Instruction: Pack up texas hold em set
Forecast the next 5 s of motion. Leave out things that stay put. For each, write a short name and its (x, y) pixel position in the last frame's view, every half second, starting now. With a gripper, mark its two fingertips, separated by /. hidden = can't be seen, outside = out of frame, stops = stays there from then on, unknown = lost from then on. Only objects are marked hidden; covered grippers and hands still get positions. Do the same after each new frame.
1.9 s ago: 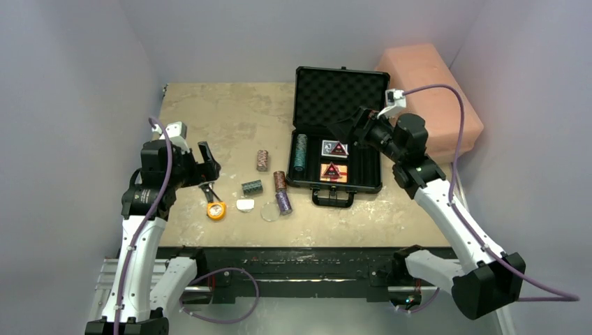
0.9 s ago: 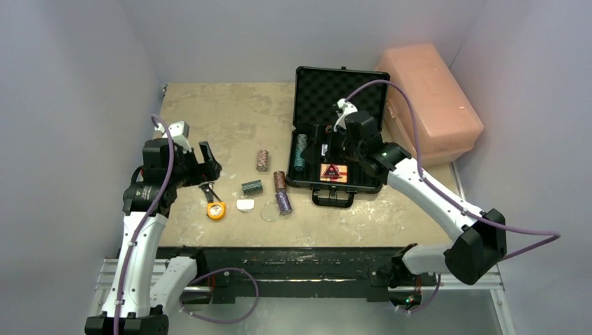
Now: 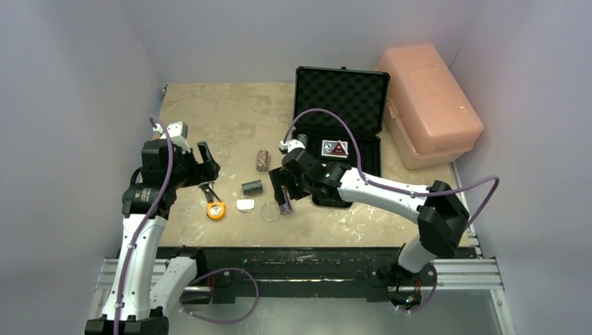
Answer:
robot's right gripper: (276, 197)/(299, 188) (279, 204)/(294, 198) (279, 208)/(293, 202) (278, 207)/(292, 201) (280, 207)/(291, 203) (279, 208)/(291, 204) (280, 208)/(290, 204) (280, 200)/(291, 196) (283, 181)/(295, 178) (310, 158)/(322, 158) (316, 152)/(327, 153)

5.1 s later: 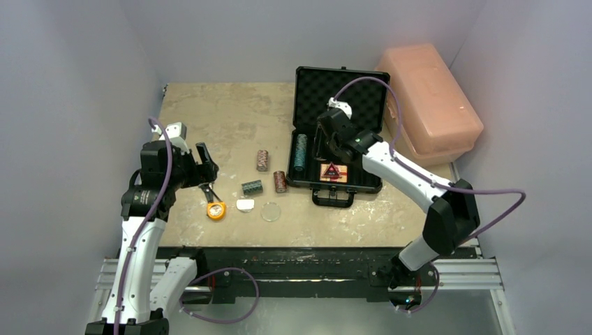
robot's right gripper: (314, 150)/(325, 152) (310, 144)/(320, 146) (310, 152)/(320, 153) (309, 147)/(320, 149) (308, 142)/(323, 144) (315, 154)/(322, 155) (311, 160)/(315, 160) (309, 156)/(312, 156) (309, 155)/(312, 155) (307, 154)/(319, 153) (306, 130)/(328, 129)

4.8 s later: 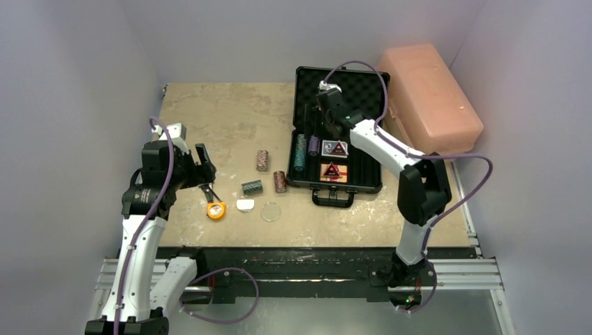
robot's left gripper: (191, 173)/(215, 168) (190, 172)/(217, 168) (222, 188)/(248, 188) (225, 197)/(251, 194) (227, 196)/(253, 190) (235, 193)/(261, 189) (238, 190)/(263, 186) (240, 192)/(264, 188) (243, 190)/(264, 185) (247, 186)/(264, 183) (245, 190)/(262, 189)
robot's right gripper: (305, 133)/(326, 133) (311, 139)/(336, 138) (312, 166)/(336, 161) (311, 176)/(335, 170) (313, 178)/(337, 172) (313, 178)/(337, 172) stops

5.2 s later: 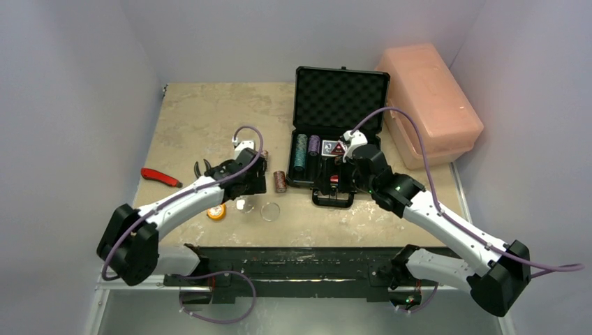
dark green poker chip stack: hidden hidden (265, 171) (276, 182) (280, 189) stops
robot's left gripper: (244, 187)/(261, 187) (240, 185)/(257, 188) (255, 164)/(269, 175) (274, 169)/(280, 189) (279, 178)/(281, 199) (278, 178)/(281, 199) (279, 178)/(281, 199) (279, 176)/(282, 197) (279, 174)/(282, 195) (278, 174)/(281, 195) (277, 166)/(282, 198)
robot's right gripper: (315, 182)/(338, 176) (313, 182)/(335, 176) (309, 174)/(332, 168) (299, 173)/(319, 167) (286, 177)/(302, 171) (278, 183)/(293, 177) (275, 183)/(289, 178) (273, 184)/(285, 180) stops

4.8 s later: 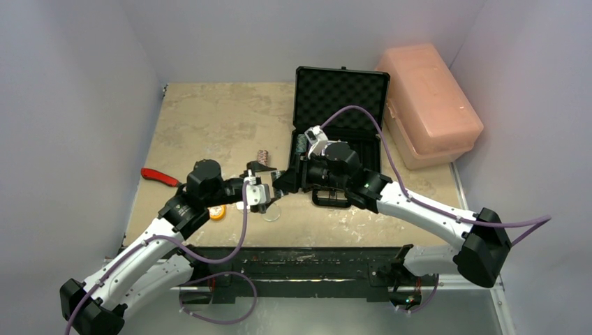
dark green poker chip stack: (278, 184) (287, 185) (298, 176) hidden hidden hidden (313, 164) (313, 164) (313, 165) (313, 165) hidden
robot's left gripper: (278, 172)/(281, 196) (276, 163)/(282, 196) (273, 157)/(281, 190) (250, 136)/(274, 156) (235, 138)/(261, 148) (236, 141)/(262, 152) stops
robot's right gripper: (274, 184)/(281, 182) (281, 186)/(289, 184) (295, 176)/(305, 176) (307, 166)/(317, 166) (307, 163)/(317, 164) (308, 164)/(318, 165) (308, 161)/(318, 162) (301, 152)/(320, 154) (306, 153)/(322, 155) (309, 171)/(314, 171) (308, 173)/(312, 173)

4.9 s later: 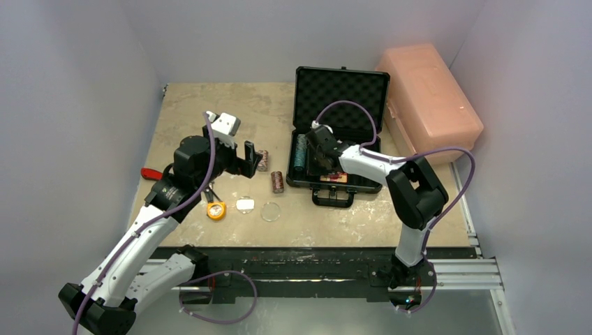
robot's left gripper: (237, 144)/(262, 155) (236, 144)/(262, 155) (233, 144)/(260, 153) (242, 150)/(267, 156) (248, 155)/(270, 159) (252, 163)/(270, 166) (253, 164)/(268, 166) (251, 163)/(265, 163) (254, 164)/(267, 164) stops
robot's right gripper: (308, 173)/(312, 173) (306, 171)/(313, 171) (308, 150)/(320, 150) (317, 160)/(331, 160) (319, 165)/(333, 164) stops

